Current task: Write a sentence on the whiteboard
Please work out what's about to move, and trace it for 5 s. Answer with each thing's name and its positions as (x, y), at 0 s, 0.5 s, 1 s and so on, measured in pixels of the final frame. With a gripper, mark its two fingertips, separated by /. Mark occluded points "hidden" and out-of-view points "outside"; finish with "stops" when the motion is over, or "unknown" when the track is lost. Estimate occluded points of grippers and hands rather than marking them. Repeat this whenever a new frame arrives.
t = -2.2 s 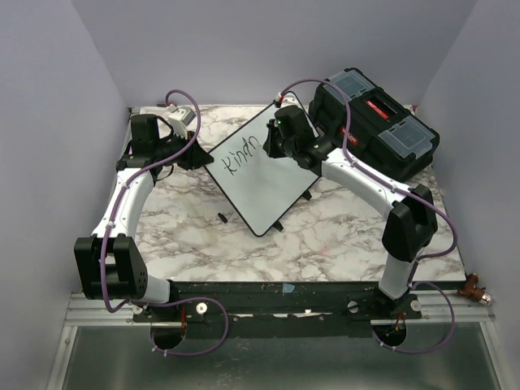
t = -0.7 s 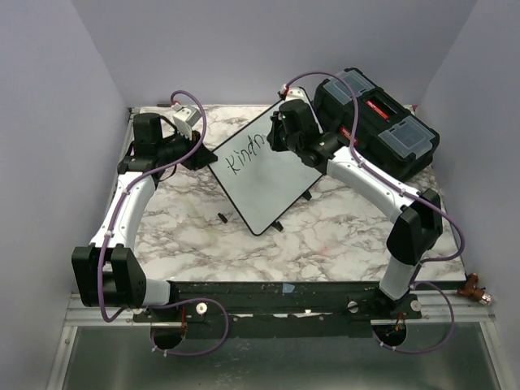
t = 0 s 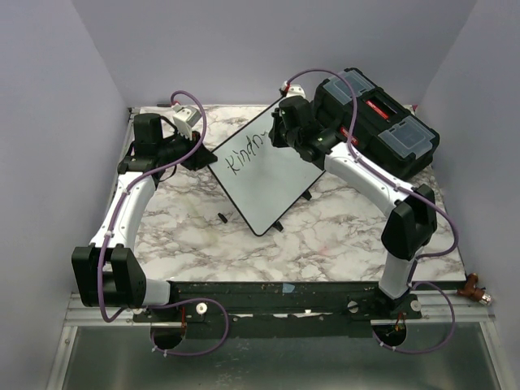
robot's left gripper: (214, 155)/(216, 156) (214, 155)/(216, 156) (214, 156)/(216, 157) (214, 156)/(216, 157) (214, 157)/(216, 158) (212, 163)/(214, 164) (211, 164)/(213, 165) (211, 164)/(215, 165) (211, 166)/(215, 168) (208, 169)/(215, 172) (206, 166)/(214, 170)
robot's right gripper: (271, 134)/(273, 134) (268, 132)/(270, 132) (268, 142)/(270, 142) (275, 141)/(276, 141) (282, 139)/(284, 139) (289, 141)/(290, 141) (288, 146)/(290, 146) (286, 133)/(287, 133) (284, 133)/(285, 133) (283, 136)/(285, 137) (283, 145)/(285, 145)

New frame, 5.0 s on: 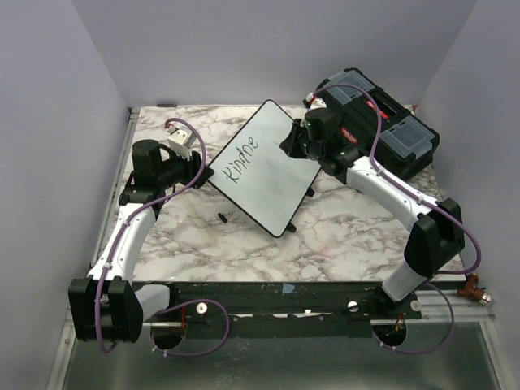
black-framed whiteboard: (266, 169) (266, 169) (266, 169) (266, 169) (266, 169) (268, 172) (269, 176) stops
robot's left gripper: (206, 166)/(214, 170) (204, 148)/(215, 153) (217, 137)/(227, 140) (231, 137)/(239, 138) (242, 137)/(242, 137) (243, 139)/(244, 139) (249, 142)/(249, 142) stops

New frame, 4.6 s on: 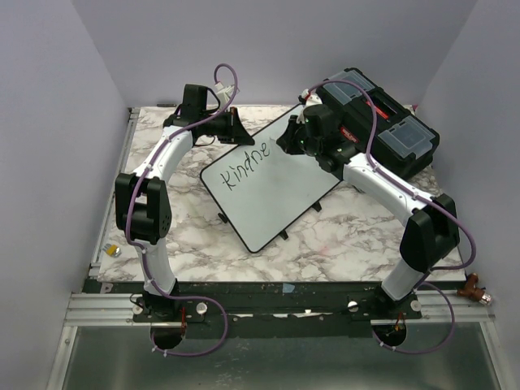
white marker pen: (279, 142) (279, 145) (280, 149) (281, 152) (281, 155) (281, 144) (284, 135) (285, 139) (284, 141) (284, 145) (286, 146)
robot's right gripper: (280, 141)/(281, 141) (278, 144)/(279, 144) (279, 148)/(281, 148) (284, 149)/(285, 149) (280, 155)/(282, 155) (278, 145)/(280, 145) (286, 133)/(287, 133) (286, 139)/(287, 139) (283, 141)/(285, 141) (282, 145)/(283, 145) (286, 145)/(288, 145)

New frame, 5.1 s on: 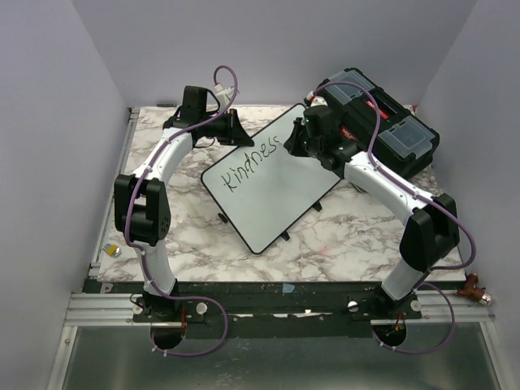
white marker pen: (286, 146) (288, 155) (290, 149) (297, 153) (299, 156) (301, 156) (288, 178) (255, 211) (253, 217) (250, 219) (250, 227)
robot's right gripper: (287, 145)/(288, 145) (287, 155)/(288, 155) (291, 148)/(292, 148) (298, 152)/(300, 152) (299, 155)/(301, 155) (301, 155)/(302, 155) (288, 177)/(289, 176) (256, 209)/(258, 209) (253, 216)/(254, 215) (249, 218)/(251, 217) (246, 223)/(247, 222)

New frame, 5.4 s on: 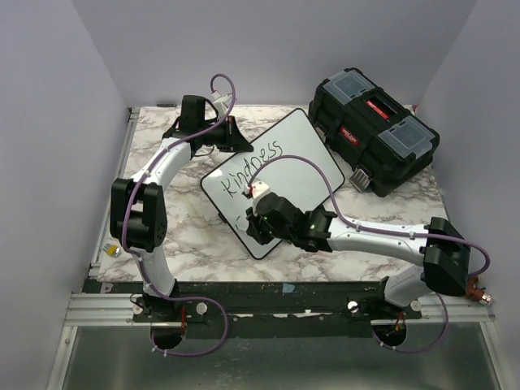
white marker pen: (249, 232) (256, 225) (254, 215) (248, 206) (250, 212) (257, 221) (258, 222) hidden hidden hidden hidden
robot's right gripper: (249, 230)/(250, 229) (255, 223)/(257, 222) (255, 214)/(256, 214) (245, 204)/(247, 203) (248, 208)/(249, 207) (256, 218)/(257, 217) (257, 220)/(258, 219) (252, 211)/(254, 211) (252, 207)/(254, 206) (260, 215)/(261, 215) (262, 213)/(264, 213)

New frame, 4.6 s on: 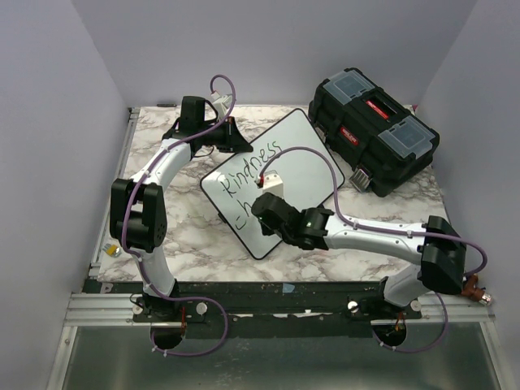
white marker pen: hidden hidden (269, 200) (268, 201) (267, 203) (262, 208) (263, 210) (265, 205) (268, 205) (269, 204) (270, 201)
robot's right gripper: (261, 217)/(263, 216) (261, 209)/(263, 208) (269, 197)/(271, 197) (270, 196)/(272, 196) (267, 202)/(268, 201) (262, 206)/(264, 206) (264, 209)/(265, 208) (268, 204)/(269, 203) (265, 201)/(267, 200) (271, 208)/(273, 207) (270, 199)/(271, 198)

